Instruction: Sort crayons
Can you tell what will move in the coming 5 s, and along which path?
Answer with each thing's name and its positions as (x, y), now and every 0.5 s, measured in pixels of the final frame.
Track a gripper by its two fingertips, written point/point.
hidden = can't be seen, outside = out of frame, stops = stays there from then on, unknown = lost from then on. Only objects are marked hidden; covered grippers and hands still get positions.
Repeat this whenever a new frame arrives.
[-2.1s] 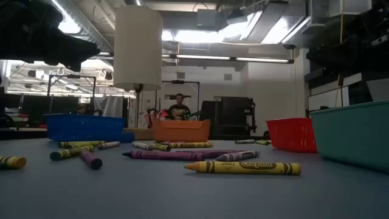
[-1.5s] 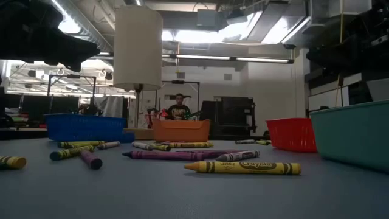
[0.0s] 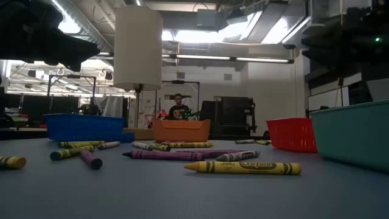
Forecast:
robot's right gripper: (301, 44)/(302, 54) (303, 55)/(308, 63) (288, 58)/(295, 62) (266, 84)/(274, 85) (270, 119)/(279, 119) (272, 137)/(280, 137) (273, 137)/(281, 138) (277, 140)/(285, 140) (278, 146)/(286, 145) (280, 147)/(284, 147) (279, 144)/(280, 144)

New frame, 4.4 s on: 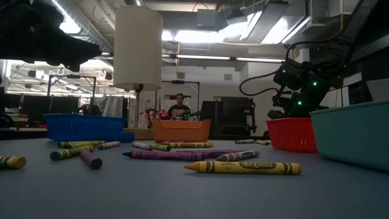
purple crayon: hidden hidden hidden (271, 114) (283, 111) (303, 105) (308, 104) (309, 104) hidden hidden hidden
robot's right gripper: (279, 148)/(286, 147) (279, 146)/(281, 146) (278, 140)/(279, 140) (274, 124)/(275, 124) (273, 105)/(274, 106) (307, 106)/(306, 106) (309, 105)/(308, 105) (312, 105)/(309, 106) (318, 105)/(312, 106) (308, 94)/(302, 94) (275, 99)/(277, 99)

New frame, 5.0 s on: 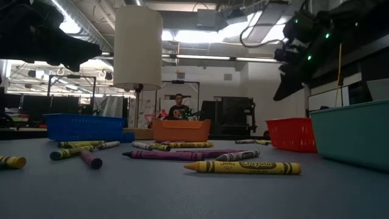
robot's right gripper: (274, 101)/(277, 101) (268, 126)/(272, 125) (254, 128)/(259, 128) (250, 133)/(256, 133) (254, 137)/(259, 137) (254, 137)/(260, 137) (255, 136)/(260, 137) (255, 138)/(260, 138) (256, 143)/(260, 143) (256, 143)/(257, 143) (250, 123)/(250, 123)

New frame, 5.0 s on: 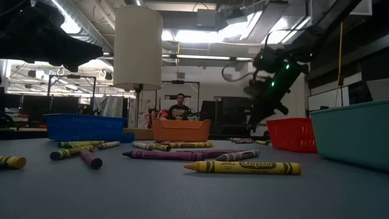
purple crayon: (253, 125) (272, 118) (291, 111) (305, 108) hidden hidden hidden hidden hidden hidden hidden
robot's right gripper: (250, 123)/(250, 123) (260, 92)/(260, 93) (290, 109)/(290, 109) (296, 110)/(295, 110) (302, 111)/(299, 114) (313, 110)/(308, 112) (318, 108)/(313, 108) (331, 128)/(324, 127) (325, 136)/(318, 134) (322, 144)/(315, 142) (326, 151)/(318, 149)

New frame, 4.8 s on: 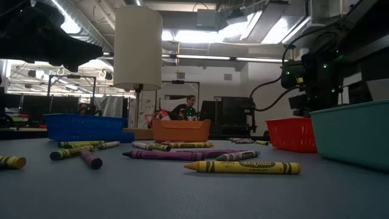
yellow crayon: hidden hidden hidden (266, 109) (231, 74) (208, 40) (204, 34) stops
robot's left gripper: (103, 51)/(101, 48) (103, 51)/(101, 48) (103, 51)/(101, 48) (103, 37)/(101, 32) (103, 35)/(101, 31) (107, 21)/(105, 17) (136, 16)/(136, 12) (176, 22)/(178, 19) (199, 27)/(203, 24) (205, 23)/(208, 20) (206, 22)/(207, 21)
robot's right gripper: (325, 148)/(318, 147) (325, 151)/(320, 150) (320, 146)/(319, 145) (285, 119)/(284, 119) (238, 83)/(237, 83) (212, 51)/(211, 51) stops

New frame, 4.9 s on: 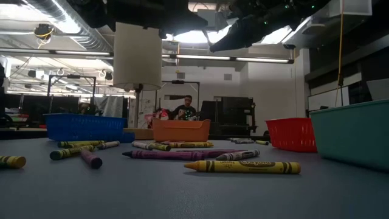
yellow crayon: (205, 34) (205, 34) (203, 40) (182, 55) (149, 73) (115, 91) (87, 106) hidden hidden hidden hidden
robot's left gripper: (206, 22)/(207, 21) (206, 22)/(206, 22) (203, 26)/(203, 26) (186, 45)/(186, 45) (147, 72)/(147, 72) (112, 91)/(113, 92) (101, 97)/(101, 97) stops
robot's right gripper: (211, 49)/(211, 49) (211, 49)/(211, 49) (215, 57)/(214, 57) (225, 72)/(224, 72) (227, 74)/(226, 73) (227, 74)/(226, 73) (234, 84)/(233, 83) (237, 118)/(235, 117) (238, 132)/(236, 131) (240, 133)/(237, 132) (242, 147)/(239, 146)

